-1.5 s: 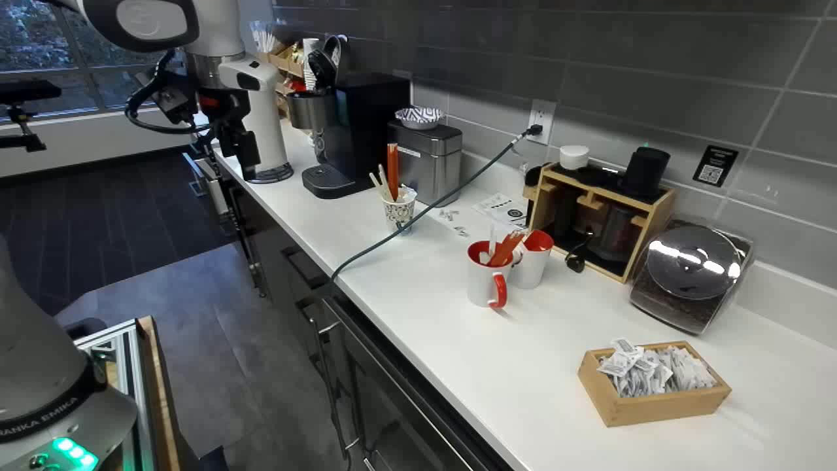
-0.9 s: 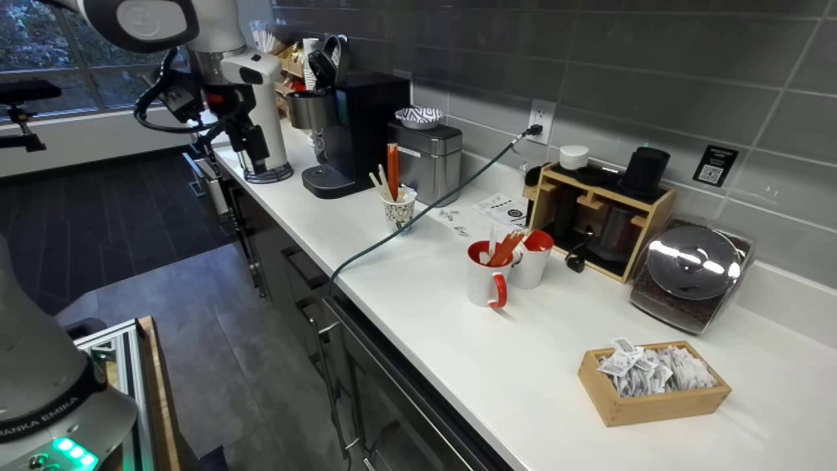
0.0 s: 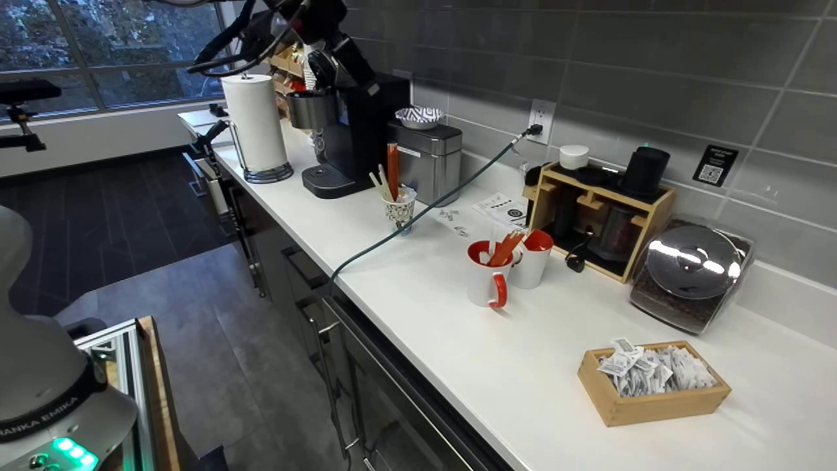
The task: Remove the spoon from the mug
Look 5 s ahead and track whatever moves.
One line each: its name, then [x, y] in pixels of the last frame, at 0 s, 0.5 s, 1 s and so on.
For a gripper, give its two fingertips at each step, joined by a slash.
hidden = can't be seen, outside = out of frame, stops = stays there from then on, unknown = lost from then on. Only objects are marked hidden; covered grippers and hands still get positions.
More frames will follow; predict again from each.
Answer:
gripper: [384, 105]/[371, 90] [401, 126]/[396, 111] [436, 168]/[429, 149] [487, 205]/[474, 185] [509, 231]/[497, 208] [489, 242]/[480, 217] [491, 236]/[483, 209] [516, 230]/[506, 202] [513, 246]/[508, 217] [495, 251]/[492, 225] [491, 246]/[488, 231]

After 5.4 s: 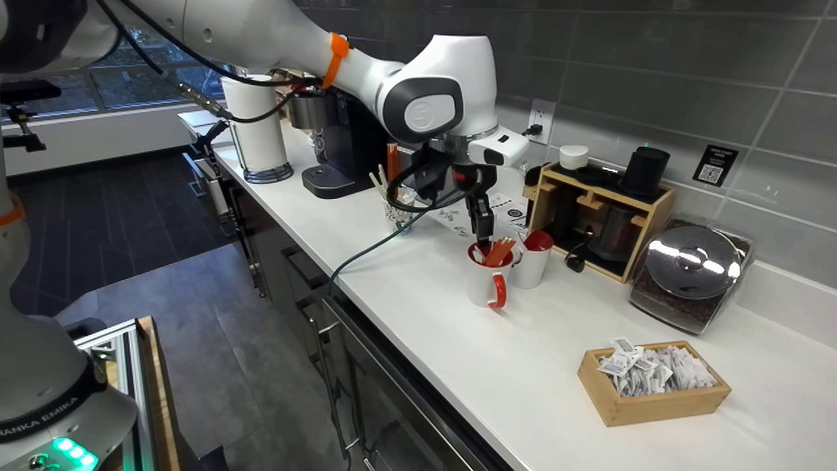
white plastic spoon: [490, 258] [490, 258] [490, 258] [493, 257] [490, 256] [468, 236] [435, 203] [402, 170] [392, 166] [400, 176] [401, 190]
gripper: [484, 246]/[479, 234] [494, 241]/[473, 222] [507, 236]/[484, 219] [513, 232]/[503, 225] [505, 233]/[505, 233] [484, 206]/[484, 206] [451, 158]/[451, 158] [407, 134]/[407, 133] [398, 135]/[398, 135] [406, 143]/[406, 143] [412, 161]/[412, 161]

